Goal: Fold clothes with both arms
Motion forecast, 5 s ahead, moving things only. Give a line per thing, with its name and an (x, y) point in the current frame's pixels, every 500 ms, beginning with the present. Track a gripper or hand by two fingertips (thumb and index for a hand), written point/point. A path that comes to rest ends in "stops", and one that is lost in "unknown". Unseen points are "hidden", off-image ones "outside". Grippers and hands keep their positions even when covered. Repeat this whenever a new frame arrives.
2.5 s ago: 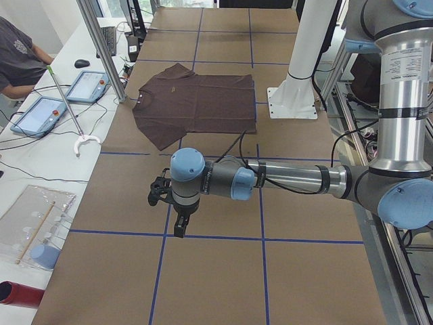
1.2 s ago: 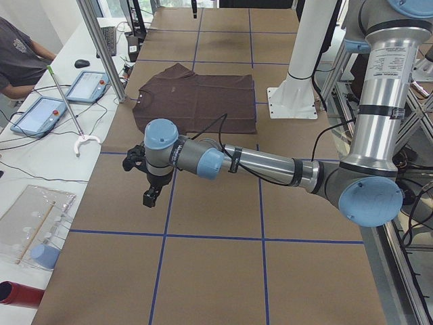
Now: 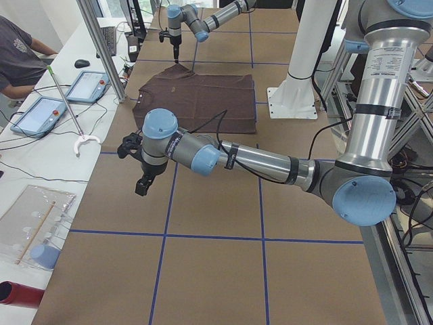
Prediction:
robot's left gripper: (144, 193)/(157, 174) (143, 192)/(157, 173) (143, 192)/(157, 173) (141, 190)/(155, 171) (139, 188)/(154, 170) (139, 189)/(154, 170) (139, 190)/(154, 171) (137, 187)/(152, 168) (138, 168)/(148, 151) (158, 145)/(162, 130) (160, 150)/(162, 136)
robot's right gripper: (178, 64)/(178, 57) (178, 67)/(178, 60) (178, 68)/(179, 62) (179, 66)/(179, 65) (176, 66)/(176, 66) (170, 67)/(170, 67) (172, 80)/(172, 80) (172, 88)/(172, 86) (173, 81)/(174, 74) (179, 60)/(181, 53) (182, 51)/(183, 45)

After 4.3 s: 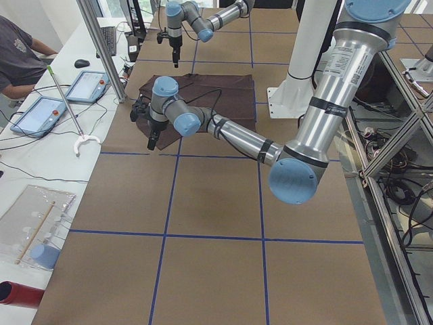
robot's left gripper: (151, 149)/(157, 134) (160, 148)/(162, 134) (160, 151)/(162, 137) (158, 154)/(161, 141) (158, 153)/(160, 142) (158, 152)/(160, 142) (159, 151)/(161, 143) (159, 148)/(160, 146) (161, 138)/(161, 138) (159, 116)/(160, 116) (160, 109)/(160, 109)
robot's right gripper: (177, 68)/(179, 61) (182, 52)/(183, 46) stops

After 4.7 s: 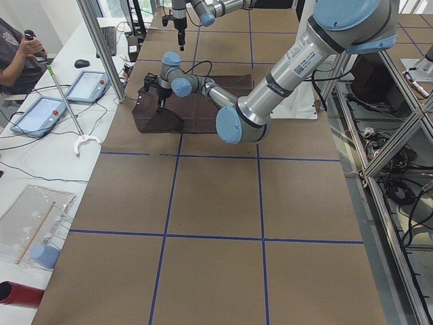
water bottle with black lid: (36, 47) (30, 48) (25, 48) (22, 49) hidden hidden hidden hidden hidden hidden hidden
hand on the left: (24, 37)/(39, 41) (18, 39)/(33, 42) (13, 41)/(28, 43) (10, 43)/(26, 44) outside outside outside outside outside outside outside
robot's left gripper: (159, 112)/(159, 112) (162, 108)/(162, 108) (165, 108)/(166, 108) (164, 107)/(164, 107) (163, 109)/(164, 102) (166, 111)/(168, 99) (178, 123)/(180, 109) (193, 123)/(194, 108) (195, 119)/(197, 104) stops
robot's right gripper: (183, 52)/(184, 46) (183, 51)/(184, 45) (183, 51)/(184, 45) (183, 51)/(184, 45) (183, 51)/(184, 45) (187, 50)/(188, 44) (208, 52)/(210, 47) (230, 71)/(232, 65) (241, 77)/(242, 71) (244, 79)/(246, 72) (246, 78)/(246, 76)

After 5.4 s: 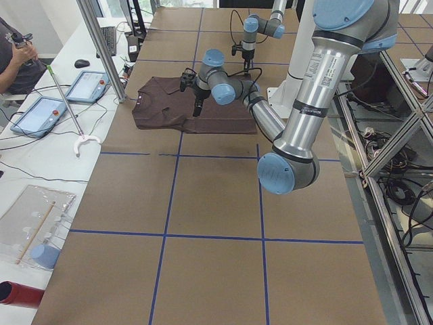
dark brown T-shirt: (196, 104) (196, 103) (196, 103) (197, 102) (197, 102) (197, 102) (197, 102) (204, 100) (211, 98) stops
water bottle with black lid: (24, 50) (26, 51) (29, 52) (35, 40) hidden hidden hidden hidden hidden hidden hidden
hand on the left: (14, 44)/(30, 45) (17, 46)/(33, 47) (20, 47)/(35, 48) (23, 36)/(41, 37) outside outside outside outside outside outside outside
robot's left gripper: (194, 116)/(197, 102) (201, 120)/(201, 106) (233, 123)/(227, 110) (249, 133)/(242, 122) (257, 137)/(250, 126) (257, 136)/(251, 128) (255, 134)/(254, 132) (256, 127)/(256, 127) (267, 113)/(267, 112) (286, 100)/(286, 100) (270, 99)/(269, 98)
robot's right gripper: (246, 77)/(246, 76) (247, 74)/(247, 73) (246, 71)/(246, 71) (246, 70)/(246, 70) (246, 70)/(246, 70) (245, 69)/(245, 69) (245, 69)/(245, 68) (246, 66)/(246, 66) (256, 56)/(256, 56) (262, 50)/(262, 50) (249, 51)/(249, 51)

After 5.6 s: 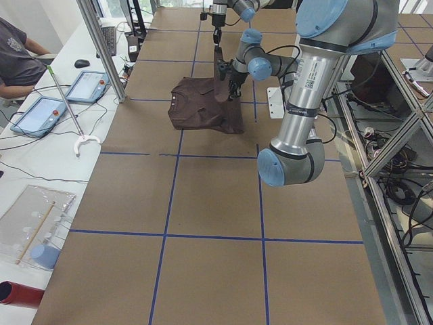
dark brown T-shirt: (209, 102) (203, 103) (201, 104) (200, 104) (200, 104) (199, 104) (199, 105) (199, 105) (200, 104) (202, 102) (204, 101)
robot's left gripper: (229, 101)/(229, 101) (196, 111)/(196, 111) (176, 124)/(176, 124) (173, 128)/(173, 127) (172, 124)/(172, 123) (172, 122)/(172, 120) (173, 122)/(172, 110) (174, 120)/(173, 108) (175, 118)/(174, 106) stops
robot's right gripper: (216, 51)/(216, 51) (191, 58)/(191, 57) (181, 64)/(181, 64) (181, 65)/(181, 65) (182, 67)/(182, 67) (184, 70)/(185, 68) (194, 70)/(197, 64) (212, 75)/(214, 68) (218, 79)/(219, 72) (220, 79)/(221, 75) (227, 75)/(227, 75)

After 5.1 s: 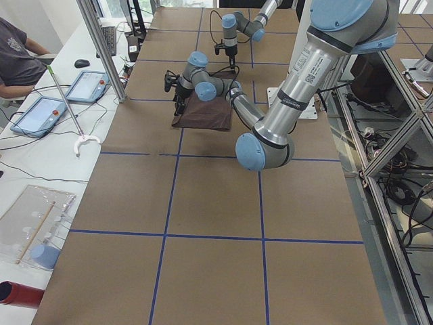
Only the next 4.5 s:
dark brown T-shirt: (205, 100) (228, 92) (230, 91) (230, 91) (230, 91) (230, 91) (230, 91) (230, 91) (220, 95) (214, 98)
robot's left gripper: (176, 115)/(175, 102) (179, 115)/(178, 102) (201, 115)/(198, 102) (238, 118)/(230, 107) (243, 120)/(235, 111) (243, 122)/(236, 114) (242, 120)/(237, 115) (239, 117)/(239, 117) (222, 118)/(222, 118) (189, 120)/(188, 120)
robot's right gripper: (235, 74)/(234, 74) (265, 70)/(265, 70) (265, 69)/(265, 64) (247, 63)/(249, 58) (242, 63)/(245, 58) stops

